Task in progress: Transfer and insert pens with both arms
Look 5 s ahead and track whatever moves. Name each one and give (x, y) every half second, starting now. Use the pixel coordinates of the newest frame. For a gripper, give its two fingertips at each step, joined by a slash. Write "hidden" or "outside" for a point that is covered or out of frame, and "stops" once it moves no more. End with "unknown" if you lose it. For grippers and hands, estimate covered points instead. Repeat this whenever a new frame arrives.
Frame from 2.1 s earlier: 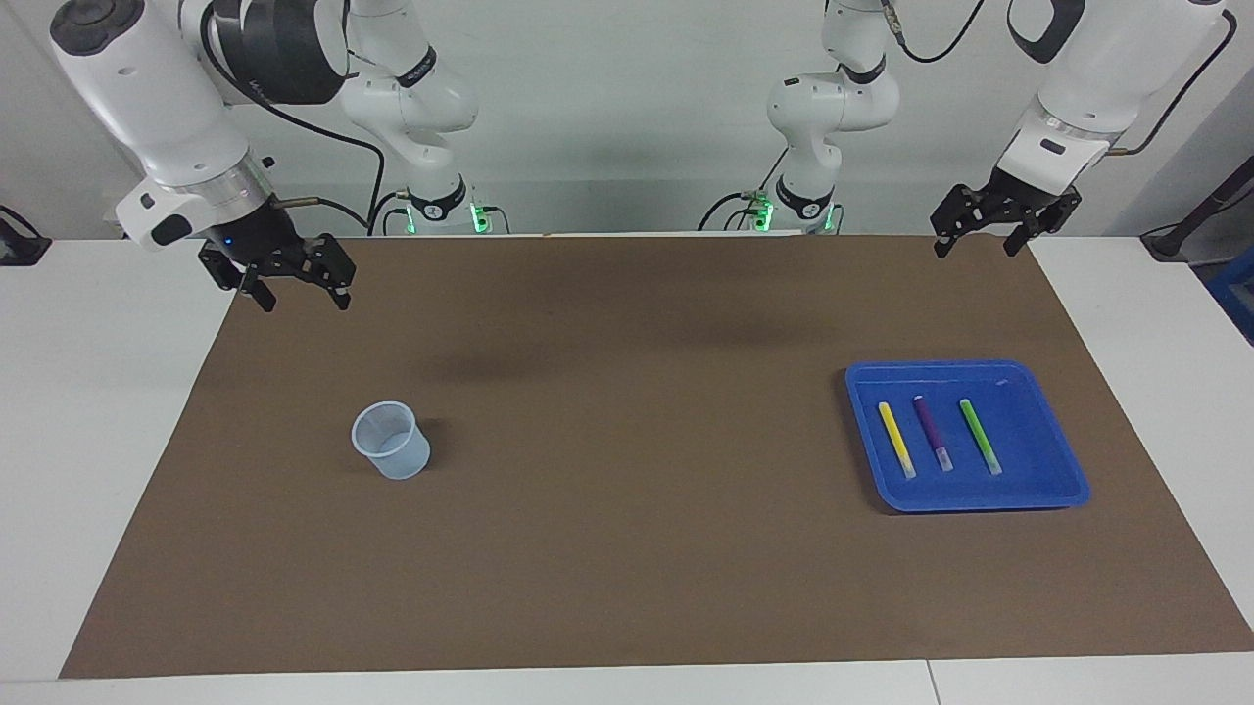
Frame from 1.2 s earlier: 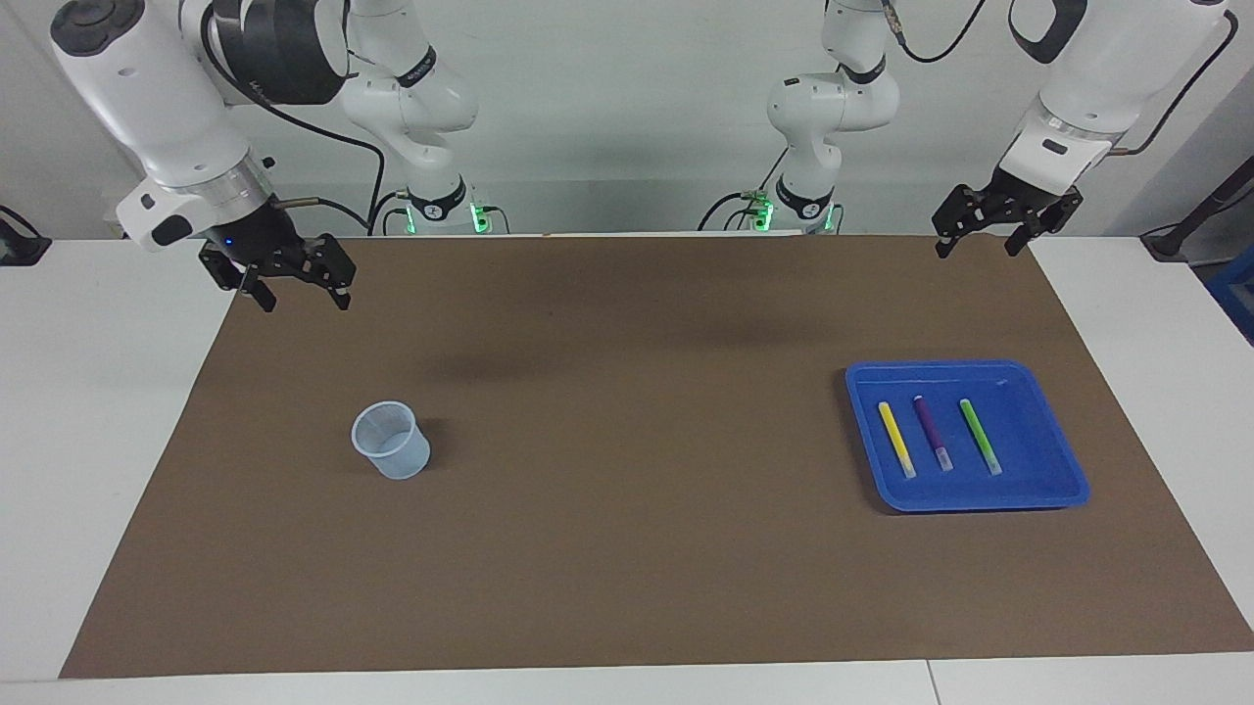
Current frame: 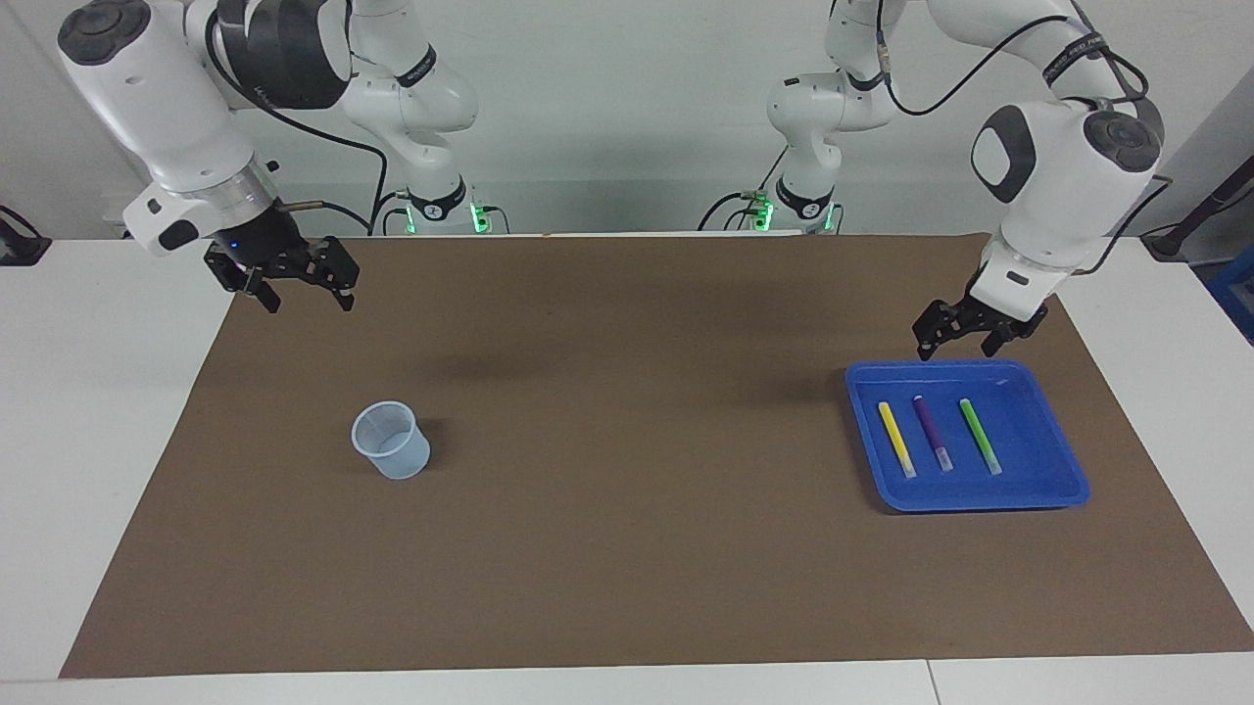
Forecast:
yellow pen: (895, 439) (895, 439) (895, 439) (895, 439) (895, 439) (896, 439) (898, 438) (901, 434) (900, 422) (862, 416) (791, 399)
robot's left gripper: (925, 357)/(985, 353) (906, 412)/(961, 408) (894, 438)/(945, 433) (874, 443)/(921, 434) (876, 444)/(914, 437) (880, 447)/(911, 441) (891, 446)/(900, 445) (900, 441)/(909, 439) (899, 429)/(907, 427) (863, 425)/(868, 419) (794, 408)/(797, 401)
robot's right gripper: (278, 307)/(347, 305) (291, 300)/(357, 299) (304, 294)/(368, 293) (305, 293)/(368, 291) (305, 293)/(368, 291) (305, 293)/(368, 291) (300, 291)/(363, 290) (302, 289)/(366, 288) (311, 290)/(375, 286) (377, 294)/(431, 277) (443, 318)/(490, 296)

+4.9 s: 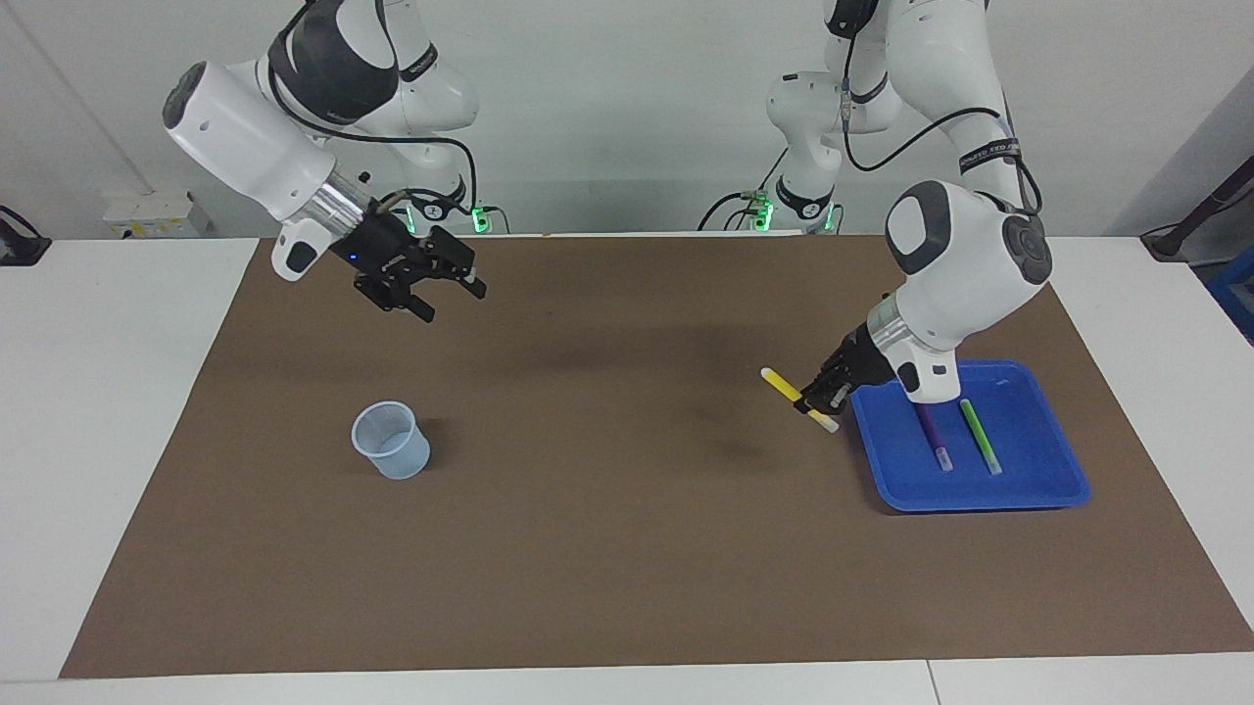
yellow pen: (799, 400) (718, 390) (649, 381) (606, 372) (589, 372) (585, 372) (583, 372) (580, 372) stops
robot's left gripper: (802, 409)/(805, 402) (722, 399)/(724, 390) (654, 390)/(654, 381) (601, 377)/(600, 368) (595, 382)/(593, 373) (589, 380)/(587, 372) (587, 381)/(586, 373) (586, 381)/(584, 373) stops
robot's right gripper: (434, 315)/(481, 294) (515, 340)/(564, 322) (546, 352)/(591, 337) (555, 371)/(597, 359) (555, 370)/(592, 360) (536, 365)/(573, 353) (496, 368)/(534, 352) (504, 383)/(541, 366) (520, 393)/(557, 375) (525, 393)/(557, 377) (533, 390)/(560, 377)

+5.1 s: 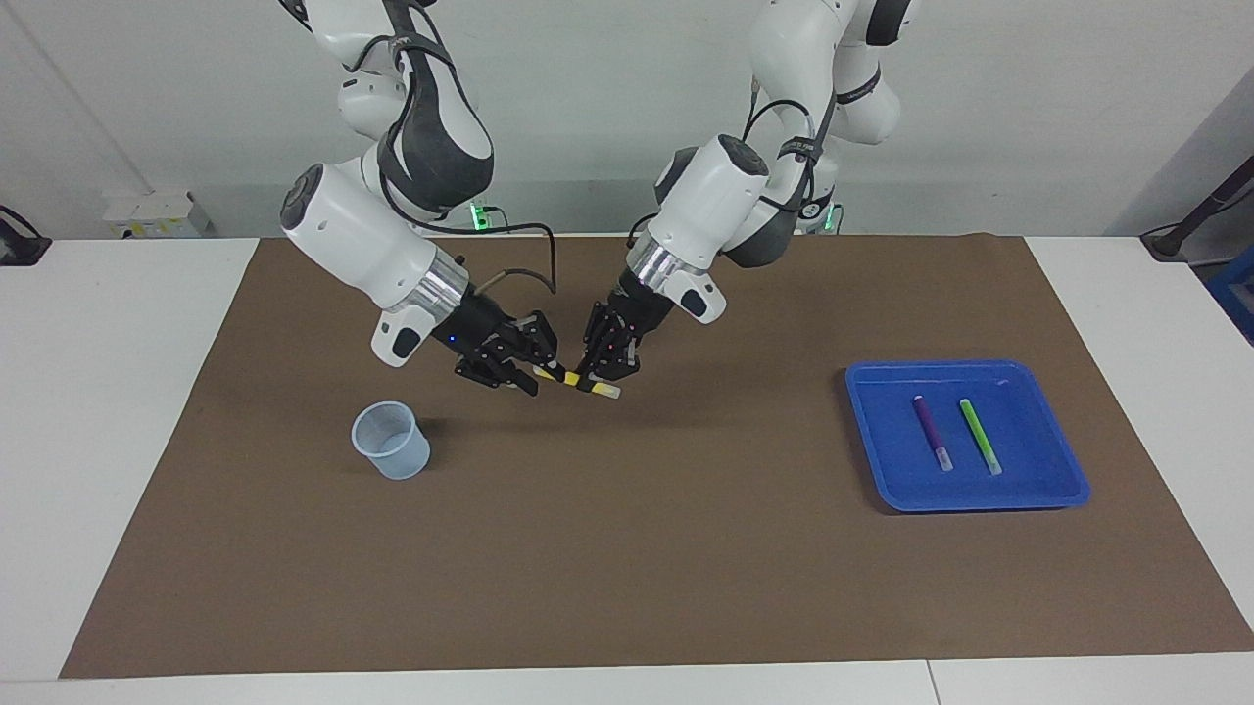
yellow pen: (576, 382) (578, 384) (578, 385) (577, 386) (573, 388) (565, 393) (495, 393) (408, 389) (379, 400) (367, 416) (382, 447)
robot's left gripper: (582, 390)/(579, 382) (584, 393)/(581, 386) (583, 393)/(580, 386) (583, 396)/(579, 388) (582, 396)/(578, 389) (581, 391)/(574, 374) (627, 383)/(625, 365) (737, 424)/(731, 388) (834, 409)/(848, 376) (888, 394)/(938, 382) (915, 410)/(969, 405)
robot's right gripper: (536, 389)/(562, 377) (540, 388)/(562, 378) (544, 387)/(560, 379) (550, 385)/(561, 379) (550, 385)/(560, 379) (543, 388)/(553, 383) (475, 390)/(486, 386) (384, 384)/(397, 381) (355, 386)/(368, 384) (342, 401)/(355, 399) (345, 428)/(376, 424)

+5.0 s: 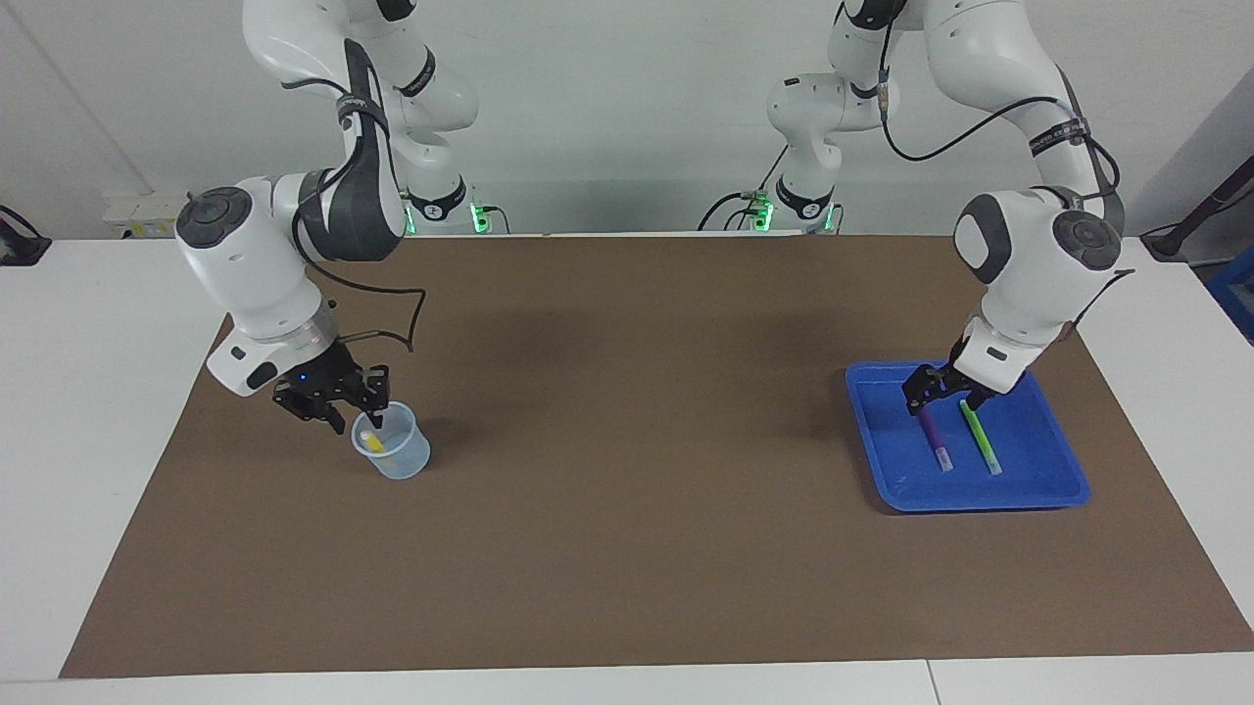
purple pen: (933, 433) (933, 433) (933, 433) (933, 433) (931, 433) (933, 429) (918, 426) (836, 418) (741, 403) (672, 388) (600, 364)
robot's left gripper: (914, 411)/(969, 406) (929, 428)/(982, 425) (920, 436)/(965, 433) (915, 440)/(953, 437) (923, 440)/(937, 440) (934, 434)/(943, 433) (911, 435)/(919, 432) (842, 432)/(845, 425) (755, 419)/(751, 410) (660, 392)/(656, 382) (599, 371)/(596, 362)
robot's right gripper: (344, 428)/(377, 423) (305, 388)/(373, 378) (279, 326)/(351, 317) (283, 326)/(355, 317) (284, 325)/(356, 316) (284, 323)/(355, 315) (286, 321)/(356, 313) (328, 325)/(392, 312) (408, 333)/(459, 309) (503, 360)/(555, 336) (513, 366)/(564, 344)

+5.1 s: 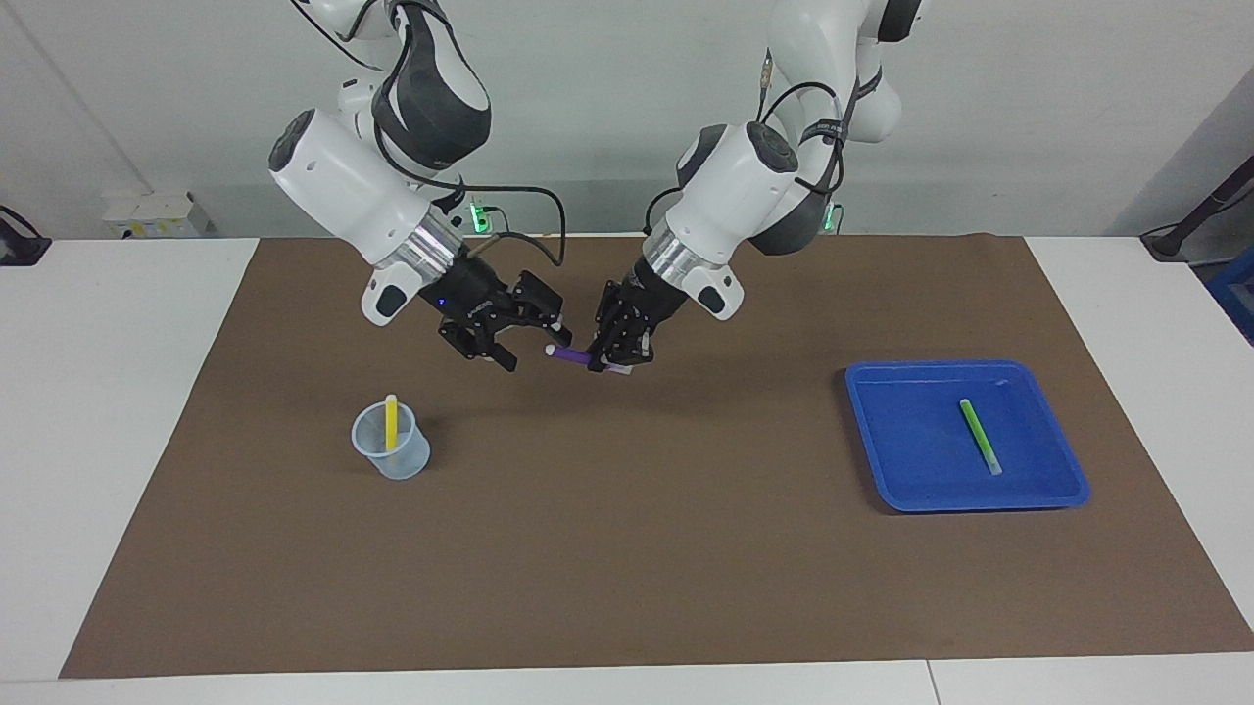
purple pen: (588, 360) (574, 356) (576, 362) (575, 364) (572, 363) (569, 362) (557, 362) (514, 370) (446, 382) (395, 397) (362, 415)
robot's left gripper: (594, 370)/(591, 361) (579, 367)/(576, 358) (582, 372)/(578, 363) (581, 374)/(578, 365) (575, 371)/(571, 363) (573, 372)/(570, 364) (573, 372)/(564, 348) (616, 353)/(608, 323) (700, 376)/(696, 345) (770, 400)/(756, 353) (834, 410)/(819, 363)
robot's right gripper: (516, 365)/(566, 343) (529, 364)/(570, 345) (535, 364)/(566, 350) (540, 363)/(562, 354) (543, 362)/(558, 355) (544, 361)/(556, 356) (533, 361)/(544, 356) (507, 369)/(519, 365) (430, 383)/(443, 381) (360, 394)/(375, 392) (339, 410)/(353, 409)

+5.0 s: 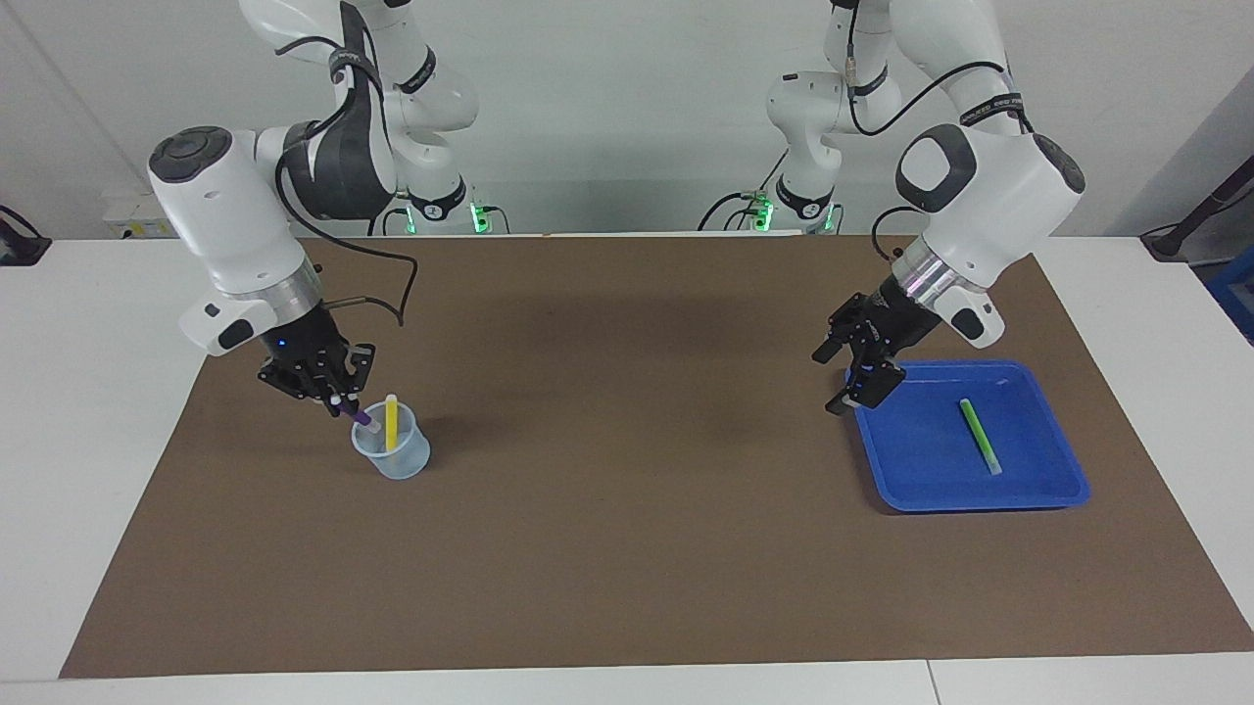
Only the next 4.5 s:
purple pen: (361, 415) (368, 430) (386, 440) (398, 433) stops
robot's left gripper: (834, 410)/(819, 363) (892, 405)/(890, 368) (910, 401)/(935, 374) (941, 392)/(991, 381) (941, 406)/(995, 403) (958, 425)/(1011, 426) (952, 432)/(1000, 433) (955, 436)/(988, 437) (967, 436)/(977, 437) (957, 437)/(964, 434)
robot's right gripper: (339, 411)/(353, 409) (347, 431)/(361, 429) (339, 439)/(379, 434) (295, 385)/(365, 377) (279, 325)/(351, 316) (287, 324)/(358, 314) (284, 324)/(355, 315) (276, 325)/(347, 318) (276, 325)/(347, 314) (282, 314)/(352, 303)

